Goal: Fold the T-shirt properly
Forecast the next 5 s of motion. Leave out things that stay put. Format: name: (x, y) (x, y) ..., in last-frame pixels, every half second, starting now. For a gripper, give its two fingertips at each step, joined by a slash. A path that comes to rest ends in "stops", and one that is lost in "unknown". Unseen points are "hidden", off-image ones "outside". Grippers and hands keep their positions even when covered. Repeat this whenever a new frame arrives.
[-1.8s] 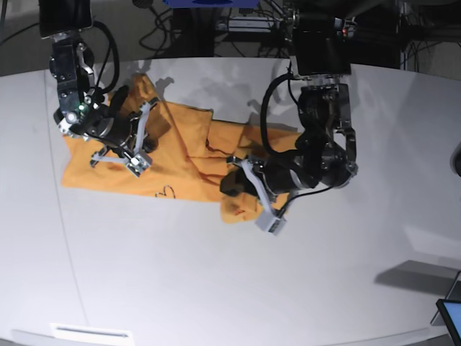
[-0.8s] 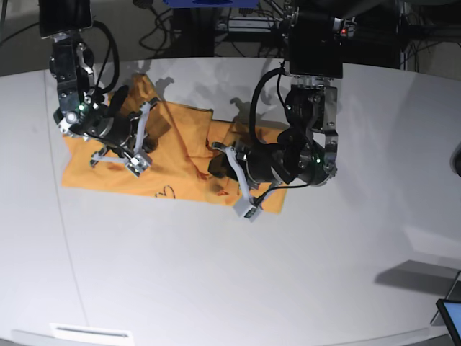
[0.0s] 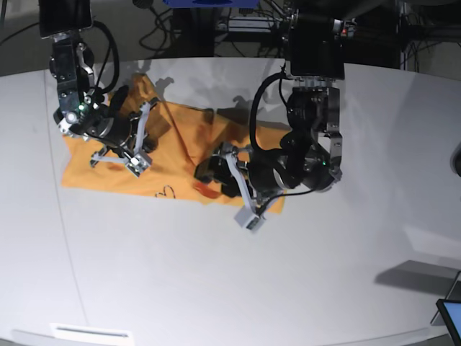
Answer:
orange T-shirt: (171, 153) (171, 153) (171, 153) (171, 153) (171, 153) (171, 153) (173, 153) (193, 154) (205, 155) stops
robot's left gripper: (218, 184)/(197, 170) (257, 183)/(241, 173) (253, 179)/(250, 176) (219, 178)/(216, 176) (226, 166)/(223, 165) (257, 165)/(254, 164) (258, 164)/(255, 164) (290, 159)/(289, 159) (343, 153)/(342, 153) (340, 189)/(331, 188) (306, 194)/(288, 189)
robot's right gripper: (149, 147)/(149, 147) (149, 147)/(149, 147) (149, 147)/(149, 147) (149, 147)/(149, 147) (149, 147)/(149, 147) (148, 146)/(148, 146) (137, 172)/(137, 172) (119, 170)/(119, 170) (116, 164)/(116, 164) stops

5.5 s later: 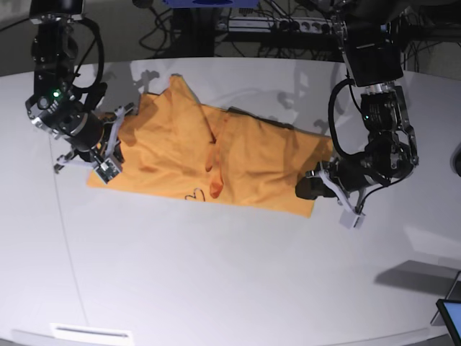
orange T-shirt: (205, 155) (205, 155) (209, 155) (230, 155) (251, 154) (258, 154) (262, 155) stops
robot's left gripper: (298, 190)/(296, 190) (279, 194)/(278, 194) (290, 184)/(288, 184) (311, 177)/(309, 177) (332, 173)/(331, 173) (347, 184)/(345, 184) (345, 195)/(343, 195) (345, 197)/(343, 196) (347, 198)/(345, 197) (347, 198)/(345, 197) (366, 202)/(364, 202)
robot's right gripper: (118, 162)/(117, 162) (119, 161)/(118, 161) (119, 157)/(119, 157) (119, 155)/(119, 155) (120, 152)/(119, 152) (115, 164)/(103, 168) (127, 155)/(111, 157) (141, 142)/(127, 140) (180, 138)/(165, 139) (203, 139)/(188, 141) (174, 158)/(161, 157)

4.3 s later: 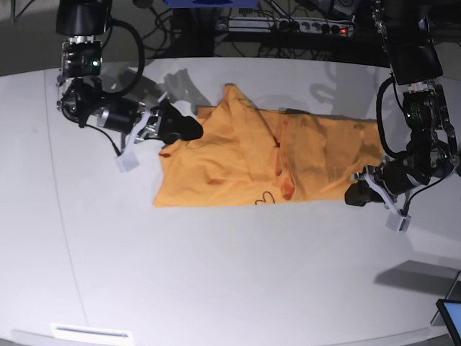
orange T-shirt: (264, 155) (264, 155) (264, 156) (264, 156) (264, 156) (265, 155) (262, 156) (253, 159) (238, 161) (236, 160) (245, 157)
robot's left gripper: (347, 198)/(345, 197) (355, 200)/(353, 199) (367, 203)/(365, 202) (368, 202)/(366, 202) (368, 203)/(367, 203) (368, 203)/(366, 203) (368, 202)/(366, 202) (371, 202)/(369, 202) (371, 203)/(369, 203) (383, 202)/(381, 201) (404, 186)/(402, 185)
robot's right gripper: (196, 136)/(181, 138) (190, 155)/(177, 155) (167, 157)/(154, 156) (172, 161)/(159, 159) (189, 159)/(176, 157) (217, 150)/(203, 151) (211, 153)/(210, 153) (179, 161)/(178, 161) (154, 157)/(153, 157) (173, 173)/(172, 173) (201, 166)/(199, 165)

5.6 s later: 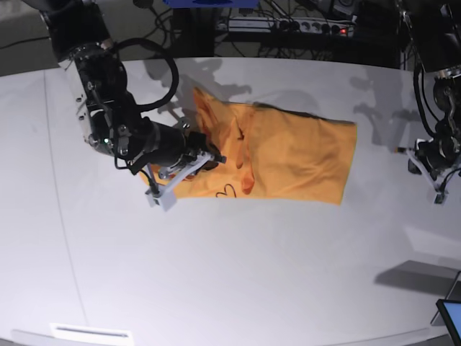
orange T-shirt: (256, 153) (269, 147) (283, 142) (300, 141) (311, 140) (312, 140) (311, 139) (309, 138) (306, 138) stops
robot's left gripper: (410, 166)/(408, 165) (438, 165)/(436, 165) (426, 152)/(424, 152) (425, 150)/(423, 150) (422, 161)/(420, 160) (422, 162)/(419, 161) (421, 162)/(419, 161) (417, 162)/(413, 161) (419, 173)/(415, 172) (399, 214)/(388, 209) (397, 184)/(394, 182)
robot's right gripper: (215, 162)/(213, 161) (241, 147)/(239, 147) (274, 128)/(271, 128) (294, 136)/(292, 136) (314, 123)/(311, 124) (314, 124)/(312, 124) (323, 139)/(316, 141) (353, 133)/(326, 147) (341, 179)/(311, 189) (262, 173)/(234, 171) (252, 157)/(247, 156)

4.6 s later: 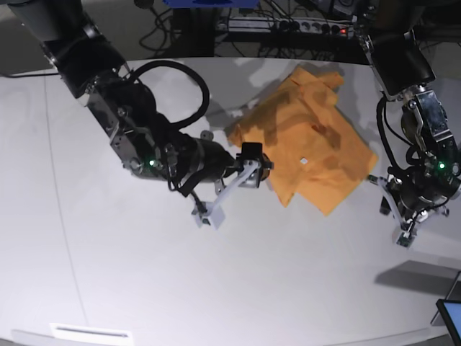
orange T-shirt: (305, 139) (305, 139) (306, 139) (306, 139) (306, 139) (302, 144) (298, 148) (289, 153) (274, 160) (261, 150) (264, 150)
robot's left gripper: (392, 210)/(382, 205) (394, 177)/(393, 177) (370, 180)/(370, 180) (363, 173)/(363, 172) (366, 165)/(366, 165) (367, 156)/(367, 156) (365, 149)/(365, 149) (349, 143)/(349, 143) (335, 142)/(335, 142) (325, 162)/(325, 162) (384, 194)/(383, 193)
robot's right gripper: (264, 172)/(236, 169) (249, 156)/(249, 156) (256, 136)/(255, 136) (287, 116)/(287, 116) (285, 127)/(285, 128) (273, 122)/(272, 122) (251, 144)/(251, 144) (221, 165)/(221, 165) (202, 184)/(202, 184) (218, 171)/(218, 171) (226, 192)/(226, 192)

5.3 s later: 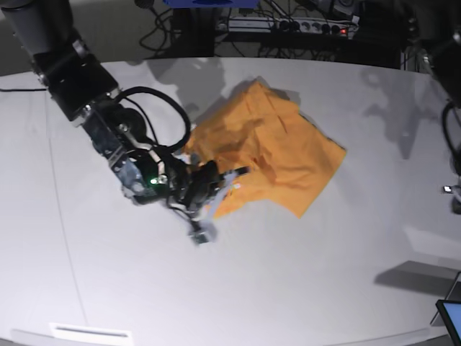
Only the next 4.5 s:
robot's left gripper: (446, 207)/(446, 207) (441, 178)/(441, 178) (455, 143)/(455, 143) (453, 127)/(453, 127) (456, 106)/(456, 106) (446, 84)/(445, 84) (436, 60)/(435, 60) (368, 16)/(368, 16) outside (286, 25)/(286, 25)
robot's right gripper: (223, 192)/(223, 192) (153, 198)/(153, 198) (106, 163)/(106, 163) (103, 136)/(103, 136) (70, 124)/(70, 124) (56, 101)/(55, 101) (45, 60)/(45, 60) (84, 19)/(83, 19) outside (142, 17)/(142, 17)

